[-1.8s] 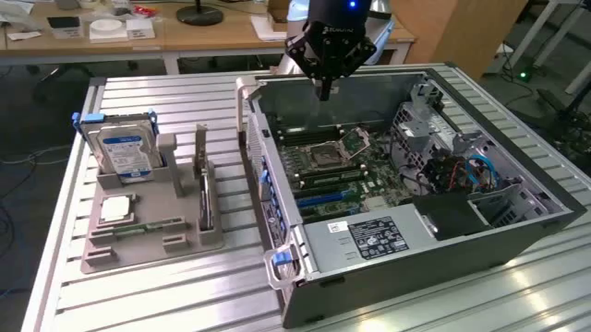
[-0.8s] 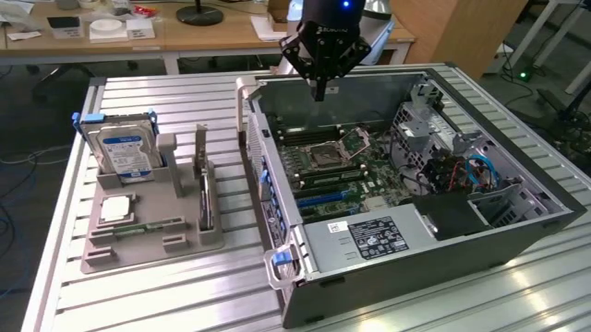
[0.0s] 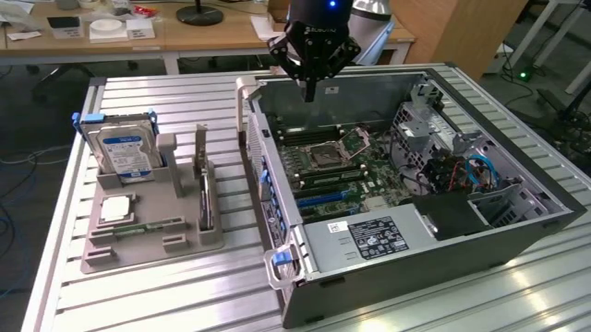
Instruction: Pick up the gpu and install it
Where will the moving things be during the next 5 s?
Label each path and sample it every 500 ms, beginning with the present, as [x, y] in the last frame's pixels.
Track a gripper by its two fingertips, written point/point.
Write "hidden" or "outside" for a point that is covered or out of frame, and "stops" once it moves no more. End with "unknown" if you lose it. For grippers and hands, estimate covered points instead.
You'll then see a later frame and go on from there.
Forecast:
gripper: [309, 99]/[308, 99] [303, 99]/[302, 99] [298, 100]/[298, 100] [294, 100]/[293, 100] [290, 100]/[290, 100] [286, 101]/[285, 101] [281, 101]/[281, 101] [274, 102]/[274, 102] [267, 102]/[266, 102] [260, 103]/[259, 103] [252, 104]/[252, 104]

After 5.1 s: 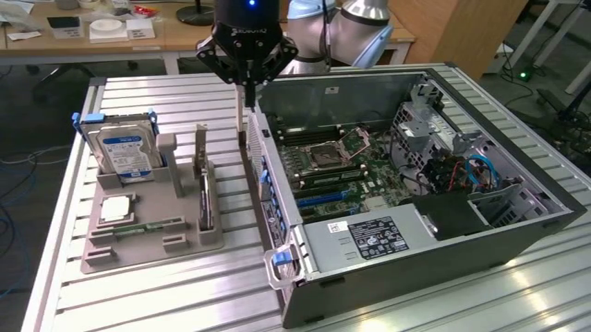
gripper: [250, 104]/[250, 104] [242, 105]/[241, 105] [234, 105]/[233, 105] [226, 106]/[226, 106] [219, 107]/[219, 107] [212, 107]/[212, 107] [204, 108]/[204, 108] [196, 109]/[196, 109] [189, 110]/[189, 110] stops

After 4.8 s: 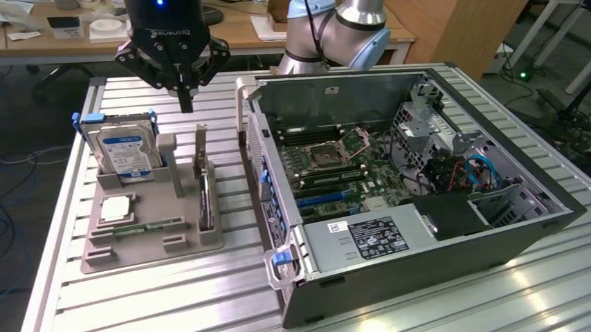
gripper: [187, 110]/[187, 110] [187, 110]/[187, 110] [192, 109]/[183, 110] [199, 109]/[176, 110] [203, 107]/[170, 110] [203, 109]/[170, 112] [204, 114]/[171, 118] [205, 122]/[172, 125] [205, 127]/[173, 130] [205, 130]/[173, 134] [206, 132]/[174, 136]

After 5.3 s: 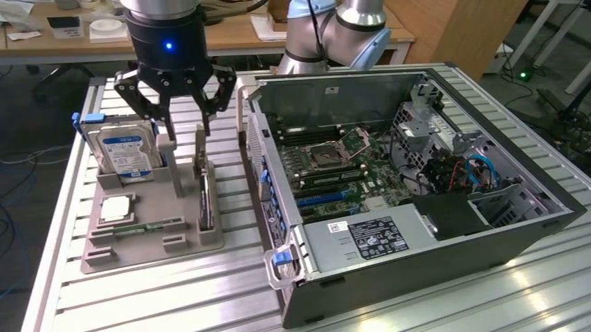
gripper: [206, 133]/[174, 137] [206, 135]/[174, 138] [210, 134]/[169, 138] [210, 137]/[169, 142] [209, 141]/[169, 145] [210, 143]/[170, 147] [212, 145]/[172, 149] [213, 148]/[174, 152] [214, 151]/[175, 155] [215, 154]/[176, 158] [216, 157]/[177, 161]

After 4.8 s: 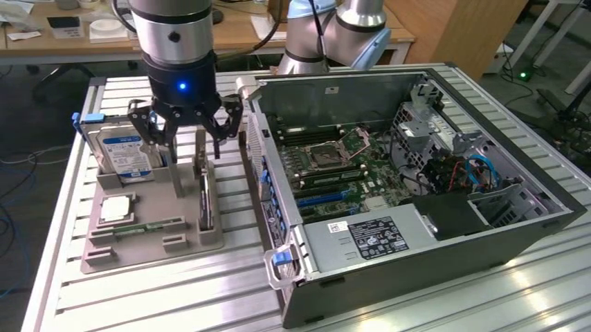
gripper: [215, 155]/[177, 159] [216, 159]/[178, 162] [217, 162]/[180, 166] [218, 165]/[181, 169] [219, 168]/[182, 172] [219, 172]/[183, 176] [220, 175]/[183, 179] [220, 179]/[184, 182] [221, 182]/[185, 186] [221, 186]/[186, 189] [221, 189]/[186, 192]

